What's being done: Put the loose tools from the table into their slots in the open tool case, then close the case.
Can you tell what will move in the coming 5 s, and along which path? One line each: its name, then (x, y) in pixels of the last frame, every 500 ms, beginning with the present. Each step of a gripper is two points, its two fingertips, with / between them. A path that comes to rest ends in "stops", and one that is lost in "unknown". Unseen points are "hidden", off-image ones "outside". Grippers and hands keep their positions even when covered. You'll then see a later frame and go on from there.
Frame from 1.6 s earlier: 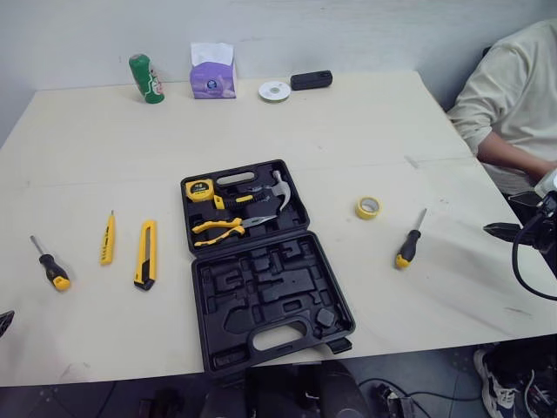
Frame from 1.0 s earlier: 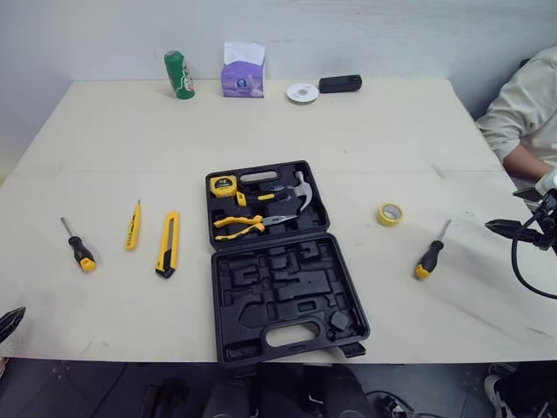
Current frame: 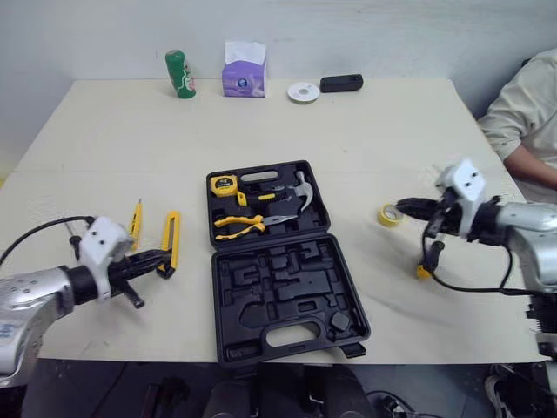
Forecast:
black tool case: (283, 261) (284, 261) (285, 261) (286, 253) (285, 251) stops
flathead screwdriver: (79, 248) (82, 245) (84, 242) (88, 241) (87, 241) (86, 241) (84, 242) (83, 245) (79, 248) (78, 249) (80, 244)
left gripper: (169, 252)/(171, 255) (193, 251)/(195, 255) (218, 250)/(218, 255) (224, 235)/(224, 241) (223, 233)/(223, 237) (221, 233)/(221, 237) (163, 241)/(175, 248) (51, 258)/(86, 271) outside (19, 265)/(38, 270) (67, 250)/(103, 239)
right gripper: (395, 207)/(398, 203) (363, 219)/(365, 216) (331, 232)/(332, 228) (335, 232)/(336, 227) (339, 233)/(340, 228) (343, 234)/(345, 229) (379, 239)/(389, 226) (466, 248)/(494, 221) (517, 243)/(547, 222) (456, 238)/(479, 210) (342, 251)/(346, 206)

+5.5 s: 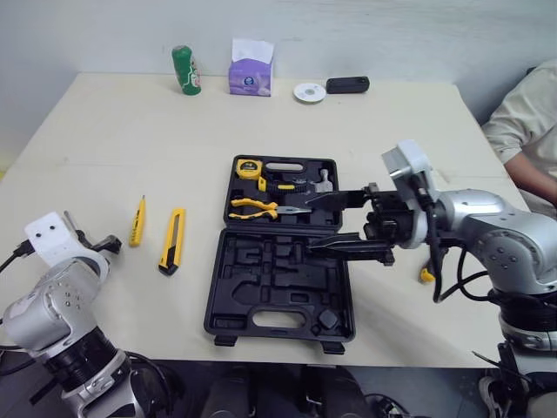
flathead screwdriver: (84, 242) (84, 241) (87, 199) (219, 204) (268, 230) (273, 237) (276, 240) stops
left gripper: (75, 242)/(114, 239) (81, 248)/(99, 242) (83, 207)/(96, 210) (206, 207)/(212, 221) (248, 223)/(251, 239) (255, 229)/(256, 247) (261, 231)/(260, 253) (266, 222)/(264, 249) (270, 217)/(268, 234) (275, 233)/(275, 238) (278, 238)/(277, 242)
right gripper: (307, 247)/(304, 202) (288, 236)/(291, 188) (300, 240)/(304, 191) (329, 257)/(339, 214) (339, 274)/(351, 233) (342, 280)/(356, 239) (345, 283)/(361, 242) (348, 286)/(365, 244) (341, 287)/(356, 244) (336, 285)/(351, 243) (335, 283)/(351, 243)

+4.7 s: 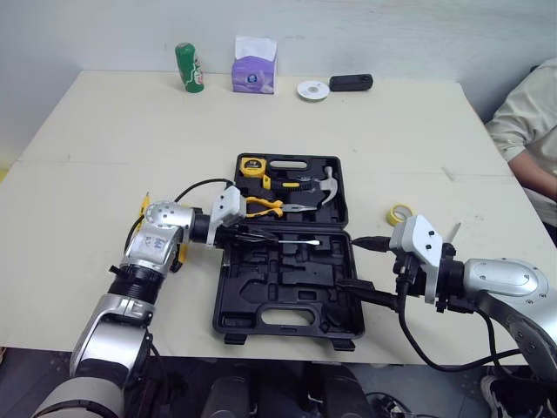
flathead screwdriver: (273, 241) (273, 244) (272, 246) (271, 246) (270, 246) (269, 246) (266, 247) (263, 247) stops
Phillips screwdriver: (441, 256) (439, 258) (436, 259) (437, 259) (438, 259) (440, 259) (436, 255) (435, 253) (439, 244) (390, 232) (309, 235)
yellow voltage tester pen: (143, 219) (145, 222) (148, 226) (146, 226) (144, 226) (143, 226) (138, 228) (135, 228) stops
yellow utility knife: (178, 239) (180, 242) (182, 244) (180, 244) (178, 244) (177, 245) (173, 246) (170, 247) stops
left gripper: (278, 236)/(278, 240) (278, 239)/(277, 243) (278, 241)/(277, 246) (207, 239)/(217, 246) (137, 237)/(157, 246) (66, 235)/(97, 246) (194, 218)/(207, 251) (307, 201)/(304, 254) (317, 197)/(315, 248) (281, 210)/(282, 256) (233, 230)/(238, 273)
right gripper: (335, 283)/(351, 242) (335, 283)/(351, 244) (334, 283)/(352, 246) (397, 283)/(420, 253) (459, 284)/(489, 259) (521, 284)/(555, 266) (462, 270)/(499, 267) (414, 261)/(442, 269) (426, 260)/(440, 260) (390, 250)/(400, 241) (320, 256)/(323, 233)

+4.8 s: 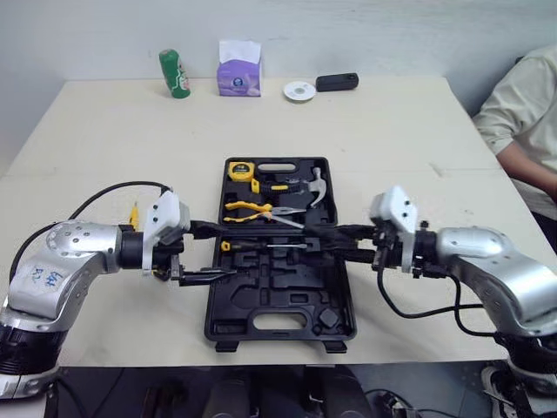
Phillips screwdriver: (312, 229) (305, 244) (298, 259) (298, 259) (298, 259) (298, 259) (299, 259) (299, 259) (300, 259) stops
left gripper: (233, 229)/(238, 273) (232, 232)/(238, 274) (231, 234)/(238, 276) (240, 232)/(249, 275) (245, 233)/(253, 277) (190, 242)/(206, 276) (120, 252)/(147, 274) (50, 263)/(87, 273) (13, 279)/(44, 287) (75, 243)/(113, 246) (122, 235)/(151, 232)
right gripper: (324, 251)/(326, 229) (316, 264)/(317, 239) (307, 277)/(307, 250) (296, 269)/(298, 238) (289, 263)/(290, 251) (330, 261)/(338, 250) (383, 261)/(399, 245) (436, 261)/(461, 240) (479, 261)/(510, 238) (397, 231)/(415, 191) (315, 249)/(316, 193)

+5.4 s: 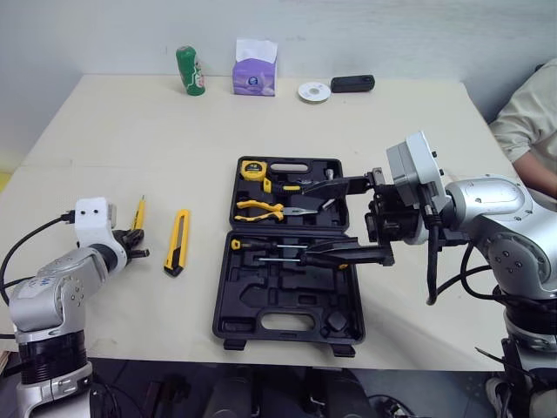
yellow voltage tester pen: (138, 223) (167, 228) (249, 270) (262, 270) stops
left gripper: (132, 233)/(143, 232) (158, 233)/(166, 240) (232, 263)/(232, 277) (250, 261)/(249, 277) (265, 253)/(260, 291) (270, 253)/(269, 259) (265, 264)/(263, 269) (260, 270)/(259, 276) (89, 252)/(123, 258) (2, 277)/(47, 274) (132, 256)/(168, 255)
right gripper: (301, 253)/(301, 192) (312, 268)/(320, 217) (330, 296)/(330, 245) (330, 304)/(334, 253) (330, 304)/(335, 254) (327, 299)/(332, 249) (326, 299)/(331, 248) (325, 296)/(332, 248) (440, 237)/(472, 214) (480, 247)/(515, 229) (379, 260)/(394, 224)

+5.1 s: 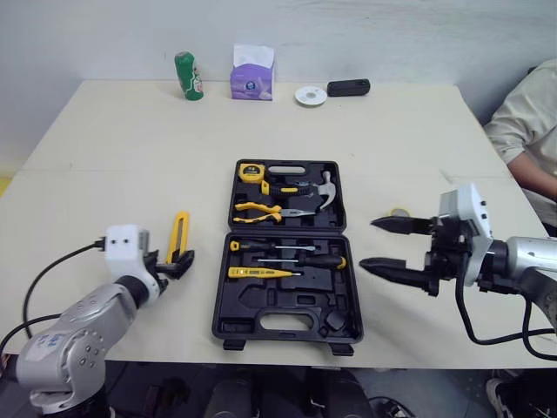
yellow utility knife: (177, 244) (198, 251) (219, 259) (259, 279) (291, 297) (292, 298) (290, 299) (288, 299) (286, 299) (285, 299) (280, 299)
left gripper: (158, 252)/(192, 252) (183, 253)/(204, 263) (208, 254)/(216, 275) (250, 267)/(253, 294) (287, 279)/(288, 306) (297, 276)/(294, 301) (296, 286)/(293, 300) (284, 285)/(284, 294) (218, 241)/(229, 264) (126, 238)/(153, 256) (248, 199)/(254, 244)
right gripper: (359, 263)/(370, 223) (355, 282)/(365, 240) (351, 301)/(360, 257) (359, 324)/(369, 280) (367, 336)/(378, 292) (363, 330)/(375, 285) (360, 330)/(372, 285) (366, 325)/(380, 282) (417, 294)/(441, 267) (473, 276)/(503, 255) (434, 226)/(440, 191)

